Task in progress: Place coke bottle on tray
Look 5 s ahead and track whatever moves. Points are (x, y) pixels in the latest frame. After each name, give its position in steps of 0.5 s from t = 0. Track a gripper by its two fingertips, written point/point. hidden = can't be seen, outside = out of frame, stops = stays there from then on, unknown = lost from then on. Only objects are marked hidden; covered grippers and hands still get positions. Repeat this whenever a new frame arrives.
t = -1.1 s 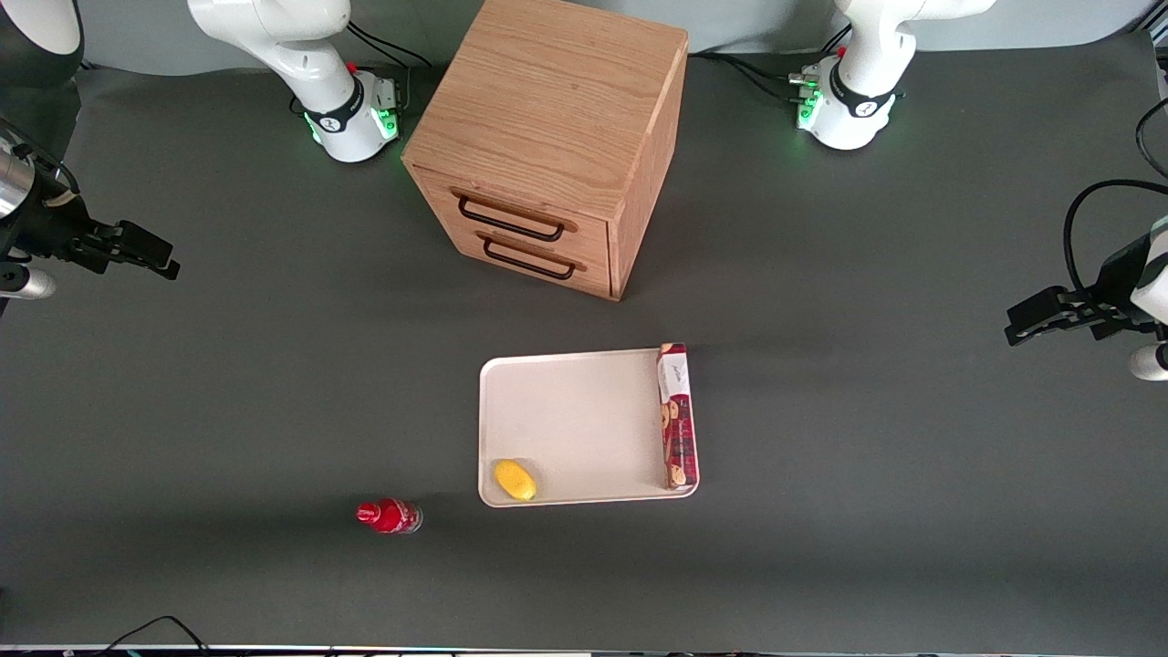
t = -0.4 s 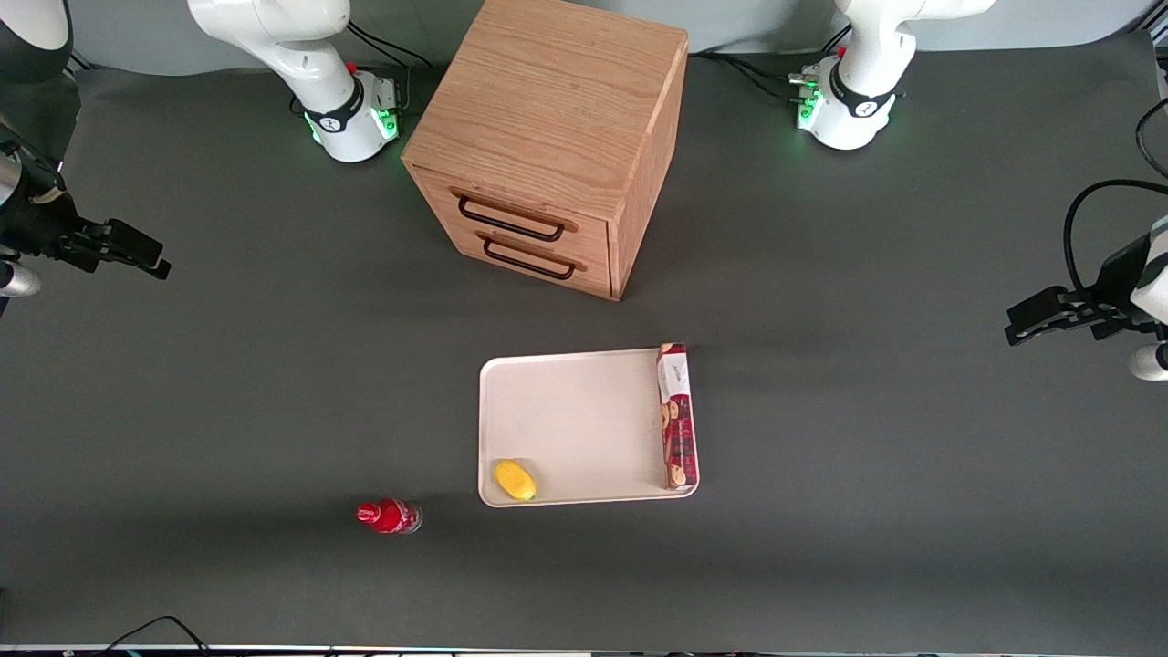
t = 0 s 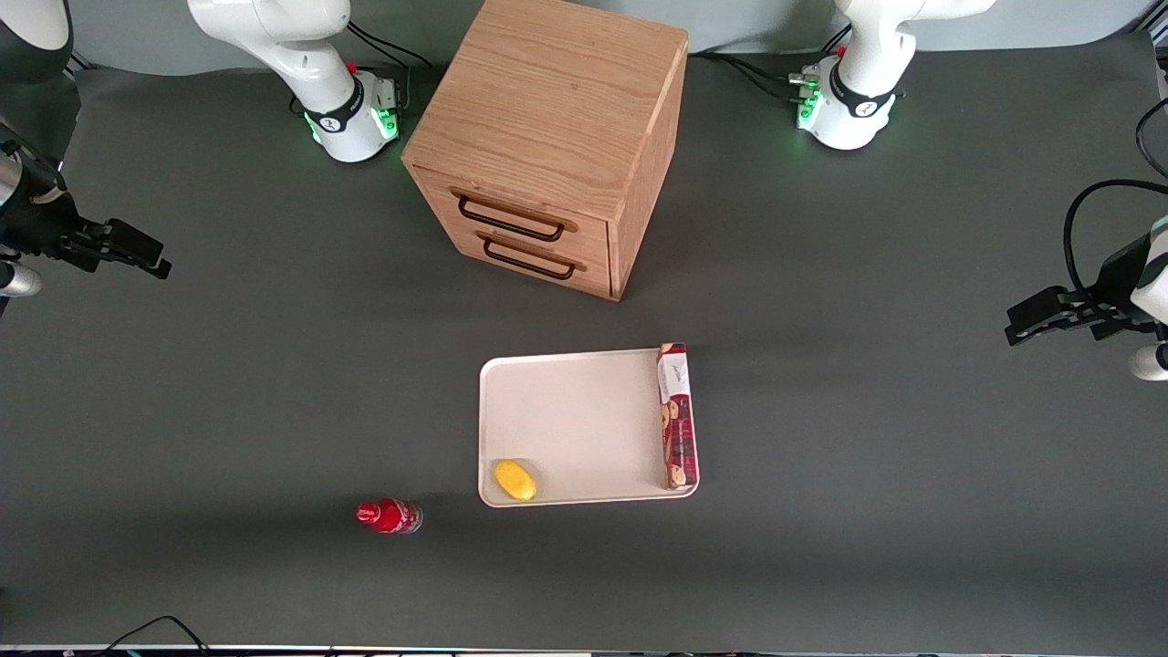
gripper: (101, 267)/(166, 273) (99, 270)/(166, 275) (147, 323)/(217, 322) (262, 396)/(325, 389) (318, 453)/(376, 444) (330, 482)/(385, 471) (342, 505)/(396, 494) (347, 516)/(401, 505) (352, 521)/(404, 510) (366, 521)/(396, 514) (368, 521)/(391, 515)

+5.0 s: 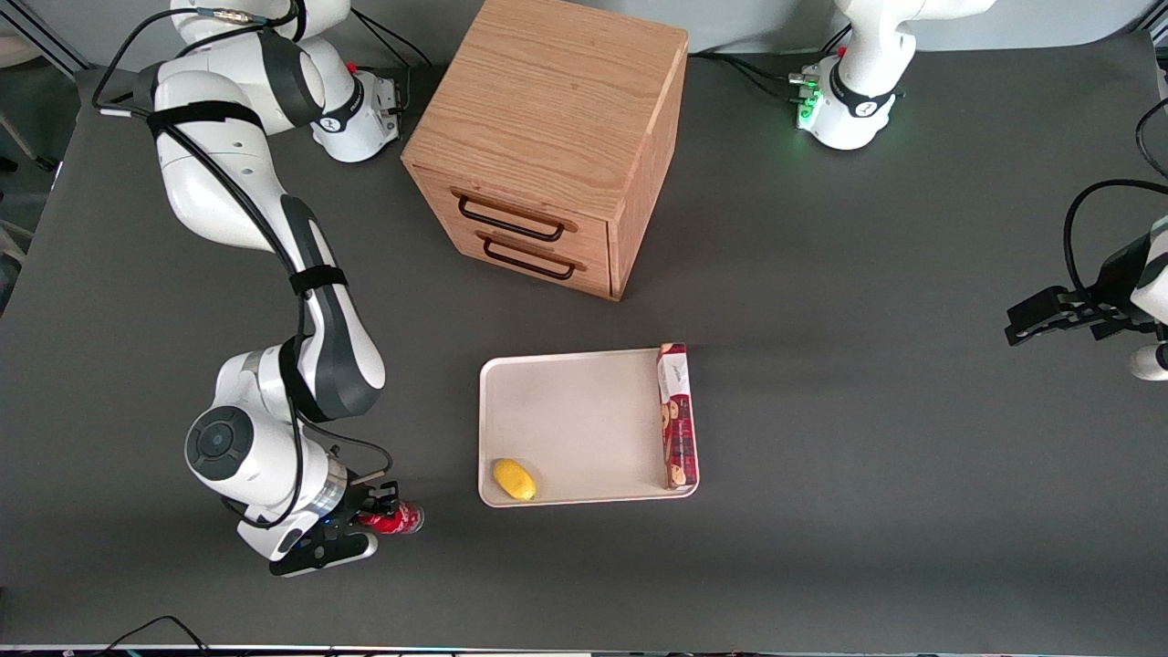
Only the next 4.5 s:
red coke bottle: (391, 520) (391, 476) (391, 431) (421, 408) (486, 410) (506, 407) (506, 400) stops
gripper: (368, 521)/(391, 515) (340, 490)/(365, 482) (297, 428)/(325, 419) (436, 388)/(463, 380) (477, 412)/(501, 406) (488, 411)/(511, 406) (475, 413)/(520, 401) (447, 407)/(504, 393) (286, 330)/(350, 326) (171, 306)/(232, 308)

